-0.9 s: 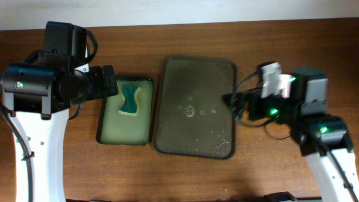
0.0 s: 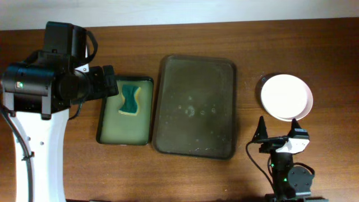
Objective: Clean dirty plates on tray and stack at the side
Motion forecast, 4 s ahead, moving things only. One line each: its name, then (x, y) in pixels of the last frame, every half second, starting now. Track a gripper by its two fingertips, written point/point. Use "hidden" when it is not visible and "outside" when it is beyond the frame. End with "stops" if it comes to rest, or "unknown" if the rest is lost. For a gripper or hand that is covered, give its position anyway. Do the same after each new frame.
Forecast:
robot's left gripper: (78, 89)/(115, 81) (78, 89)/(115, 81) (67, 83)/(103, 73) (73, 129)/(103, 120) (83, 132)/(110, 124) stops

